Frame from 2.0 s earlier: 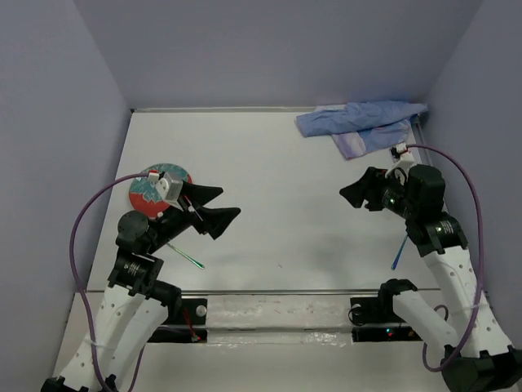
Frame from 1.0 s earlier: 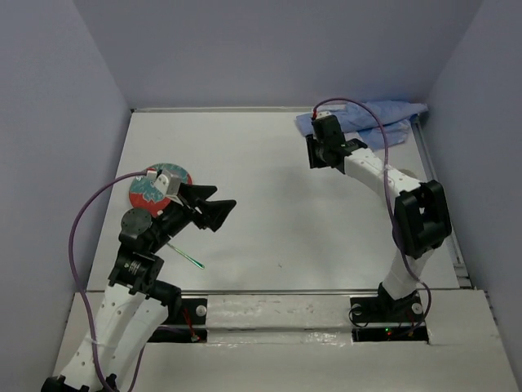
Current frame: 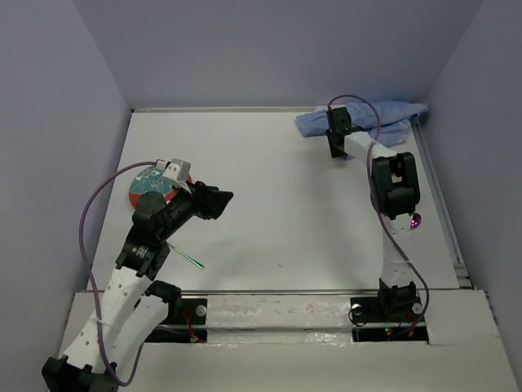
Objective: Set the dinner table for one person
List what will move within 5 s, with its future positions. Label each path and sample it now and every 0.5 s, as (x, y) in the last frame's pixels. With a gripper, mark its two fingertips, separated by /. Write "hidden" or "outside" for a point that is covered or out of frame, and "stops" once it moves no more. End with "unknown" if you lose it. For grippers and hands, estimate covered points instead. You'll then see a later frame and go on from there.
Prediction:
blue printed cloth placemat: (360, 127) (360, 129) (324, 182) (325, 183) (325, 184) (322, 183) (283, 181) (268, 183) (277, 168) (273, 129) (274, 133)
robot's left gripper: (218, 188)/(232, 193) (219, 190)/(229, 192) (233, 204)/(244, 201) (236, 206)/(249, 202) (250, 195)/(259, 192) (250, 189)/(250, 189) (220, 147)/(220, 147) (183, 129)/(183, 129) (168, 122)/(168, 122) (164, 75)/(164, 75) (178, 122)/(178, 122)
robot's right gripper: (340, 154)/(347, 153) (341, 160)/(341, 160) (312, 205)/(312, 205) (316, 209)/(316, 209) (316, 211)/(316, 211) (316, 210)/(316, 210) (335, 191)/(335, 191) (369, 155)/(369, 155) (382, 121)/(382, 121) (393, 52)/(393, 52) (378, 123)/(378, 123)

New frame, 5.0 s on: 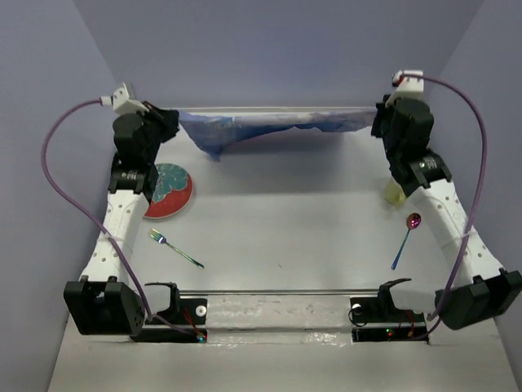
blue printed cloth placemat: (274, 129) (277, 167) (279, 174) (279, 183) stops
robot's left gripper: (175, 112)/(175, 112) (198, 200)/(198, 200) (197, 205)/(197, 205) (178, 201)/(193, 190) (191, 192)/(200, 186) (197, 153)/(207, 146) (196, 140)/(207, 133) (205, 142)/(215, 138) (214, 146)/(214, 146) (205, 127)/(209, 125) (187, 116)/(211, 106)
robot's right gripper: (381, 113)/(381, 113) (359, 200)/(359, 200) (363, 205)/(363, 205) (356, 202)/(368, 206) (314, 211)/(314, 211) (257, 219)/(257, 219) (236, 221)/(236, 221) (240, 225)/(240, 225) (240, 225)/(240, 225) (240, 225)/(240, 225) (235, 225)/(244, 221)

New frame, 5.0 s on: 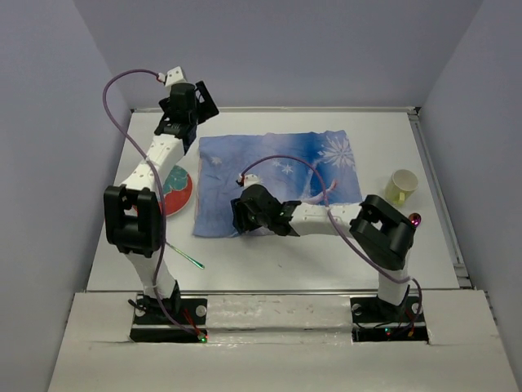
red and teal plate: (161, 190) (161, 190) (161, 190) (161, 190) (161, 190) (161, 190) (161, 190) (161, 189) (163, 185) (165, 182) (159, 163)
robot's left gripper: (187, 115)/(211, 105) (193, 139)/(219, 132) (195, 181)/(221, 181) (190, 183)/(217, 184) (170, 198)/(191, 185) (161, 225)/(172, 204) (163, 224)/(171, 205) (162, 217)/(164, 209) (160, 208)/(160, 207) (157, 203)/(157, 203) (149, 188)/(149, 188)
robot's right gripper: (234, 224)/(245, 219) (259, 199)/(259, 199) (327, 216)/(327, 216) (319, 228)/(319, 228) (307, 211)/(316, 212) (299, 216)/(307, 215) (294, 218)/(302, 217) (290, 221)/(298, 220) (292, 219)/(300, 218) (297, 217)/(305, 215) (300, 217)/(308, 215)

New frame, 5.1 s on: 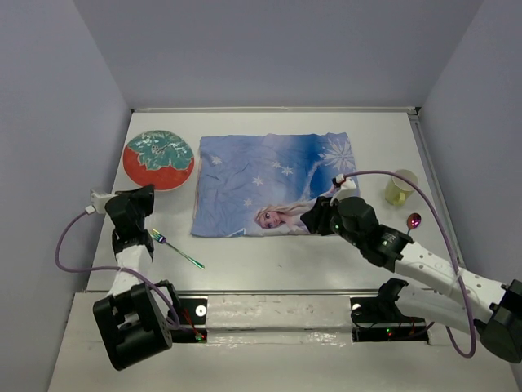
red and teal plate: (158, 161) (263, 180) (278, 181) stops
yellow-green mug: (401, 186) (401, 186) (401, 186) (401, 186) (401, 186) (401, 186) (401, 186) (378, 164) (350, 140) (336, 141) (338, 141)
robot's left gripper: (150, 185)/(150, 185) (238, 189)/(238, 189) (255, 187)/(255, 187) (250, 191)/(263, 179) (231, 170)/(248, 161) (196, 170)/(221, 178) (200, 187)/(226, 198) (201, 188)/(227, 199) (199, 187)/(226, 198) stops
robot's right gripper: (301, 216)/(309, 215) (319, 199)/(328, 199) (324, 201)/(334, 201) (326, 202)/(336, 203) (380, 177)/(391, 181) (389, 170)/(399, 175) (386, 176)/(394, 180) (394, 175)/(394, 175) (341, 121)/(341, 121) (329, 133)/(329, 133) (329, 134)/(329, 134)

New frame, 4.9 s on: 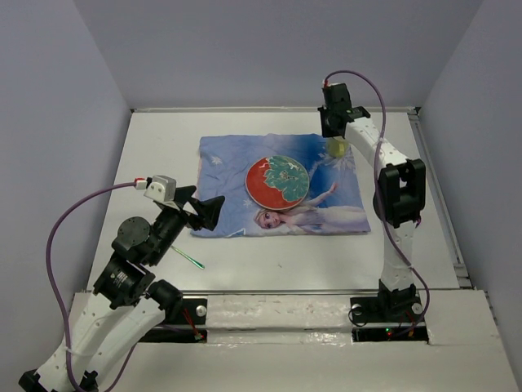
iridescent fork: (177, 249) (177, 249) (177, 249) (177, 249) (177, 249) (177, 249) (178, 248) (184, 248) (190, 224) (224, 187) (231, 188)
robot's left gripper: (197, 186)/(223, 196) (196, 186)/(223, 195) (183, 185)/(211, 188) (140, 194)/(170, 184) (90, 201)/(119, 182) (98, 194)/(128, 176) (105, 193)/(136, 176) (115, 200)/(144, 185) (117, 201)/(146, 188) (120, 201)/(148, 192) (121, 201)/(149, 192)
robot's right gripper: (330, 132)/(330, 132) (324, 133)/(338, 131) (297, 142)/(315, 138) (215, 226)/(226, 216) (183, 257)/(190, 247) (173, 258)/(179, 248) (177, 252)/(179, 249) (181, 248)/(181, 248) (189, 228)/(189, 228) (227, 181)/(227, 181) (231, 189)/(231, 189)

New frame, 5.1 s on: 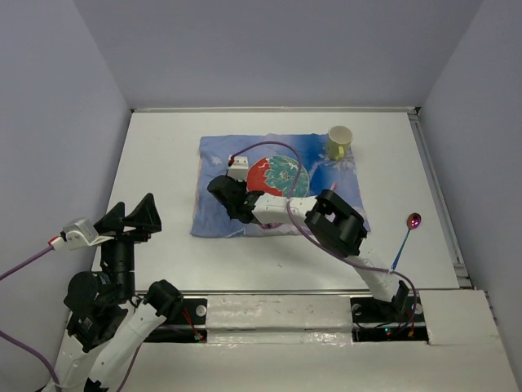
iridescent spoon: (405, 240) (405, 240) hidden (405, 240) (405, 240) (405, 239) (400, 233) (382, 216) (338, 191) (329, 188) (321, 185)
robot's left gripper: (122, 201)/(149, 193) (122, 201)/(150, 193) (128, 199)/(156, 194) (135, 198)/(162, 195) (140, 198)/(166, 196) (143, 198)/(170, 198) (146, 199)/(173, 199) (146, 199)/(172, 199) (144, 198)/(170, 198) stops
robot's right gripper: (231, 189)/(231, 189) (228, 190)/(237, 190) (329, 174)/(337, 178) (395, 210)/(404, 220) (399, 229)/(410, 242) (401, 233)/(407, 240) (402, 231)/(402, 231) (391, 212)/(391, 212) (335, 182)/(335, 182) (322, 180)/(322, 180) (321, 180)/(321, 180)

